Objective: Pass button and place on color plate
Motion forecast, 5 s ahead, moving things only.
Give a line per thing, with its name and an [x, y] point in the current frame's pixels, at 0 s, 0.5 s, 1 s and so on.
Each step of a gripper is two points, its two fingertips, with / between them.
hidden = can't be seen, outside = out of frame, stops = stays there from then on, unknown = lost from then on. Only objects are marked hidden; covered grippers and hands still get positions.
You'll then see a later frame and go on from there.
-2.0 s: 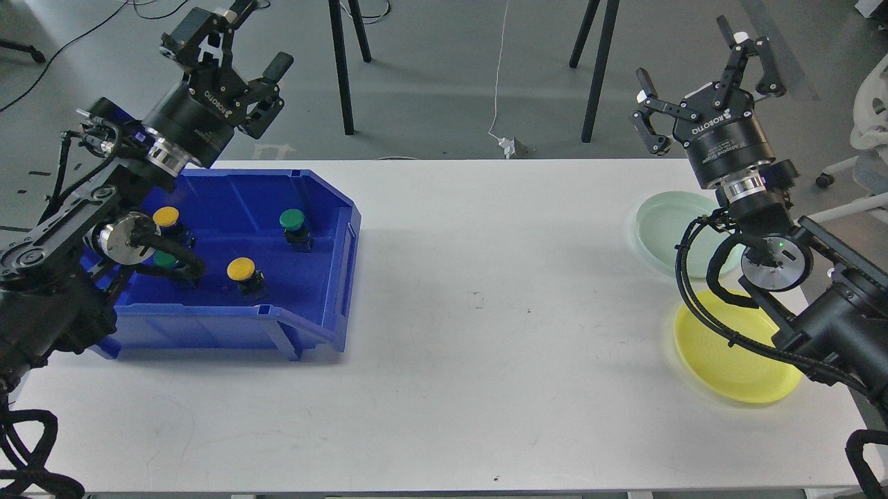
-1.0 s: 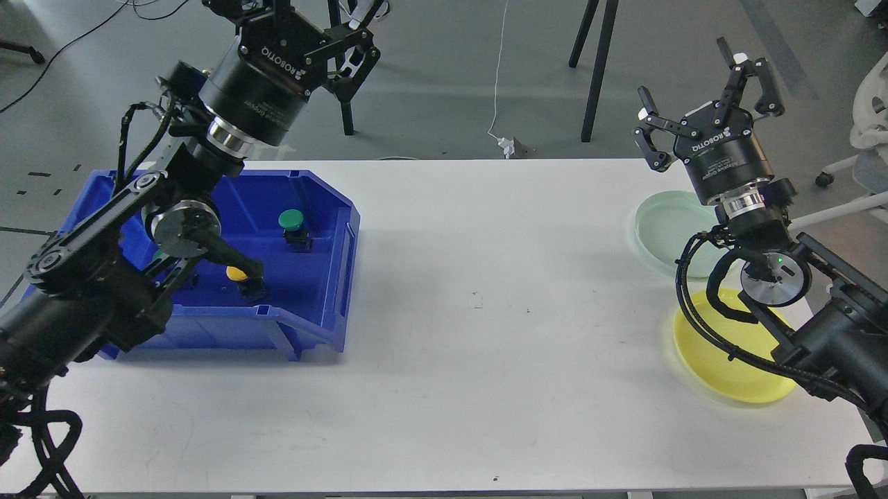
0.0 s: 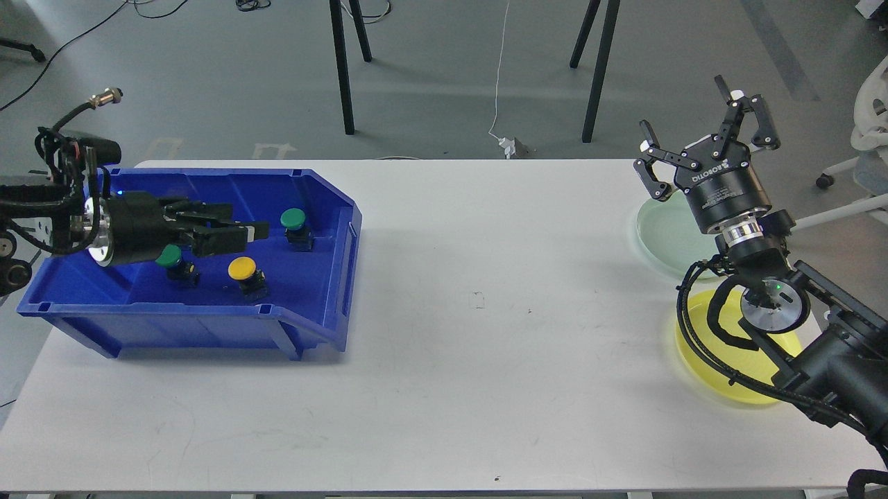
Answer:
robot's left gripper: [263, 239]/[228, 225] [265, 262]/[231, 249] [268, 266]/[233, 253] [271, 271]/[237, 258] [262, 275]/[227, 262] [265, 275]/[231, 262] [264, 275]/[232, 263] [257, 271]/[228, 260] stops
robot's right gripper: [717, 79]/[648, 119] [723, 86]/[654, 124] [723, 92]/[654, 129] [725, 95]/[656, 132] [725, 99]/[656, 136] [730, 102]/[660, 138] [731, 101]/[662, 137] [732, 103]/[662, 138] [736, 107]/[666, 142] stops

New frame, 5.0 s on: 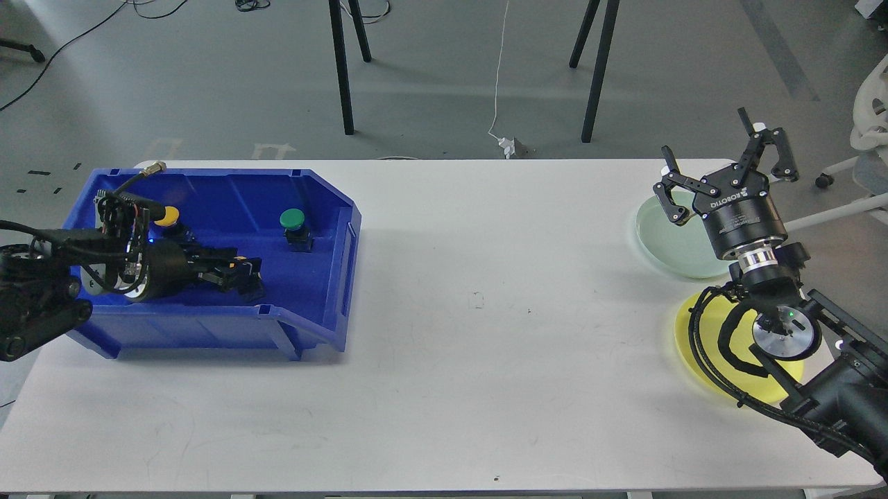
yellow push button: [247, 277] [247, 277] [244, 263] [238, 239] [247, 201] [362, 141] [561, 149] [571, 133] stops
robot's left gripper: [253, 270]/[231, 262] [252, 267]/[233, 261] [253, 253]/[234, 247] [241, 225]/[222, 219] [246, 182]/[227, 178] [360, 104]/[350, 117] [554, 127]/[550, 152] [545, 109]/[544, 135] stops
robot's right gripper: [741, 111]/[670, 144] [740, 114]/[670, 148] [744, 113]/[673, 146] [744, 116]/[674, 149] [745, 117]/[674, 149] [778, 105]/[702, 136] [801, 77]/[732, 128] [667, 91]/[638, 136] [612, 115]/[594, 149] [569, 115]/[564, 138] [554, 115]/[555, 129]

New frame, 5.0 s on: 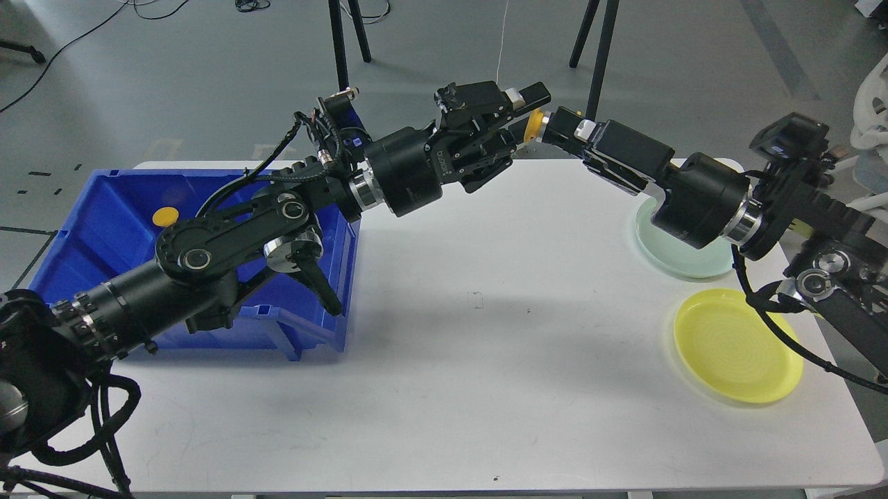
yellow push button: [570, 132] [566, 126] [564, 125] [563, 125] [567, 122] [592, 131] [693, 193] [763, 256] [752, 320] [741, 337] [741, 345]
robot's left gripper: [545, 110]/[545, 137] [541, 104]/[541, 131] [539, 104]/[540, 131] [538, 101]/[539, 136] [527, 83]/[531, 133] [527, 84]/[531, 134] [527, 83]/[531, 134] [525, 81]/[530, 132] [525, 80]/[529, 132] [525, 80]/[529, 132] [488, 43]/[497, 96]
robot's right gripper: [554, 114]/[555, 129] [557, 117]/[558, 130] [553, 120]/[554, 125] [553, 124]/[554, 127] [553, 126]/[553, 128] [590, 99]/[589, 101] [777, 104]/[773, 107] [763, 259]/[758, 261] [756, 312]/[739, 316] [770, 320]/[714, 331] [779, 225]/[703, 238]

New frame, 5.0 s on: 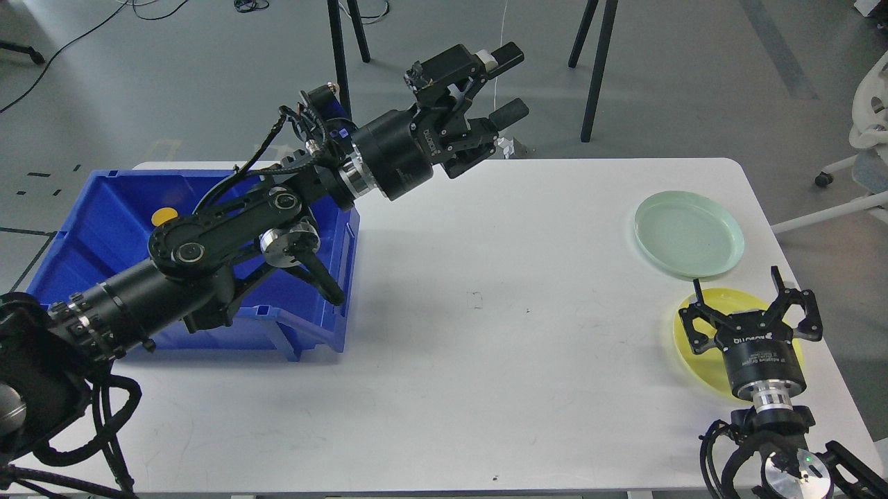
green push button: hidden [175, 266] [175, 266] [175, 266] [175, 266] [177, 266] [180, 263] [182, 260] [185, 235] [332, 159] [553, 113]
robot's left gripper: [498, 49]/[505, 102] outside/[201, 43] [202, 201]/[167, 201] [191, 240]/[152, 237] [187, 258]/[147, 257] [186, 270]/[149, 268] [185, 269]/[153, 268] [180, 265]/[166, 265] [182, 235]/[170, 235] [280, 89]/[275, 96] [531, 124]/[529, 137]
robot's right gripper: [777, 236]/[702, 248] [795, 103]/[710, 123] [791, 134]/[710, 154] [792, 145]/[710, 164] [793, 153]/[712, 171] [796, 160]/[714, 177] [800, 161]/[719, 178] [800, 167]/[719, 183] [801, 168]/[719, 184] [819, 158]/[735, 174] [806, 141]/[721, 177]

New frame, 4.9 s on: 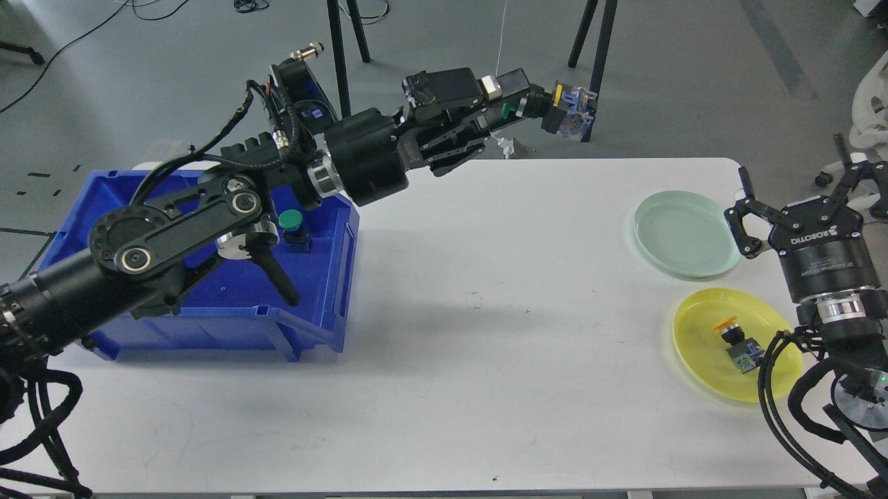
green push button: [551, 108] [569, 154] [569, 154] [569, 152] [569, 153] [569, 154] [568, 154] [572, 152] [725, 142] [779, 186] [708, 206]
robot's left gripper: [527, 109]/[525, 122] [546, 149]/[544, 162] [546, 150]/[544, 163] [546, 149]/[544, 163] [545, 149]/[543, 163] [545, 150]/[543, 163] [546, 148]/[543, 166] [539, 133]/[534, 175] stops
robot's right gripper: [830, 136]/[742, 168] [679, 181]/[609, 228] [641, 180]/[568, 224] [648, 113]/[580, 173] [611, 119]/[562, 173] [598, 122]/[572, 153] [581, 135]/[574, 143] [584, 135]/[579, 141] [734, 116]/[728, 120] [811, 189]/[805, 191] [705, 212]/[700, 215]

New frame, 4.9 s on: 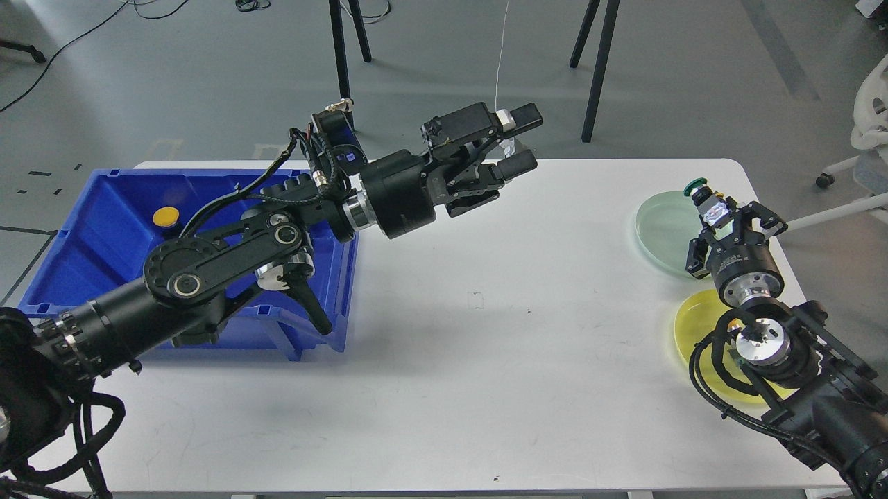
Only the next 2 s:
green push button: [709, 204] [702, 217] [705, 230] [714, 238] [716, 240]
robot's left gripper: [537, 130]/[533, 173] [537, 130]/[533, 173] [537, 130]/[533, 173] [494, 88]/[495, 134] unknown
robot's right gripper: [713, 207]/[708, 210] [712, 222]/[696, 230] [726, 217]/[688, 236] [725, 108]/[659, 140] unknown

